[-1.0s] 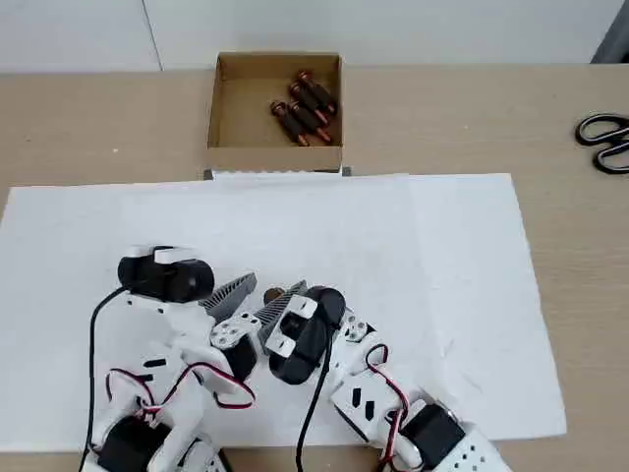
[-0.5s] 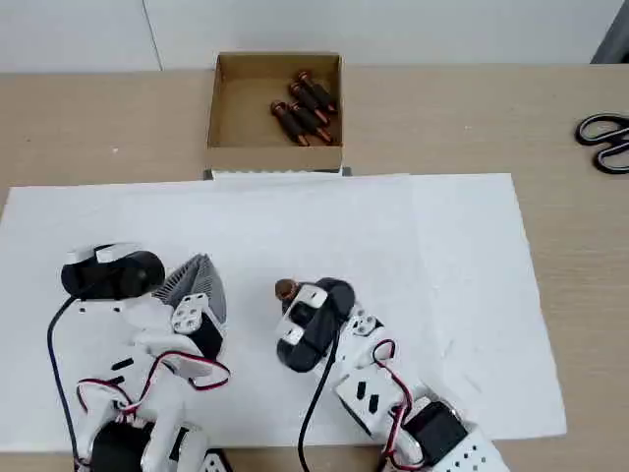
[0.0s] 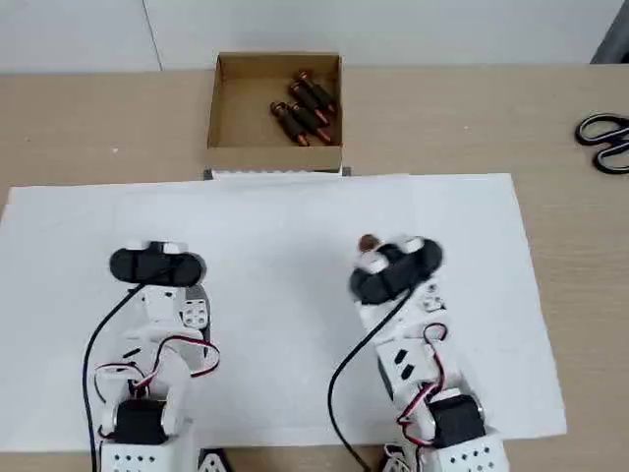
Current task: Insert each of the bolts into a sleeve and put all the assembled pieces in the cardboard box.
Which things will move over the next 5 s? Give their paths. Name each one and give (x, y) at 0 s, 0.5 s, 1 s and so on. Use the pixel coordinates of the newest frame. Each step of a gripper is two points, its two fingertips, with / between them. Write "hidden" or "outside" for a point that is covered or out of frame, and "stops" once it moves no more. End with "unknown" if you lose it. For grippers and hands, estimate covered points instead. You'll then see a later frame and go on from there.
copper bolt with black sleeve: (370, 261) (398, 235) (386, 156) (344, 88) (281, 107) (274, 111) stops
right gripper: (361, 265)/(379, 258) (386, 233)/(408, 230) (374, 155)/(396, 151) (335, 92)/(355, 85) (275, 114)/(291, 99) (271, 121)/(291, 90) (294, 110)/(314, 83) (323, 95)/(343, 76) (352, 81)/(373, 68) (459, 105)/(476, 102) (457, 216)/(471, 214)

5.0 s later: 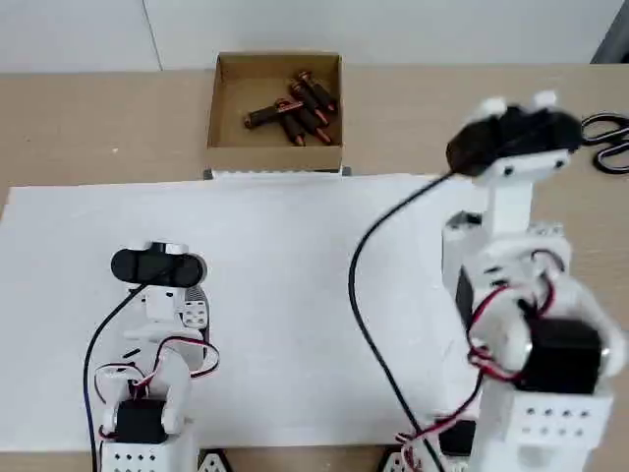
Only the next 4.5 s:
right gripper: (457, 216)/(471, 214) (429, 259)/(439, 258) (426, 265)/(434, 265) stops

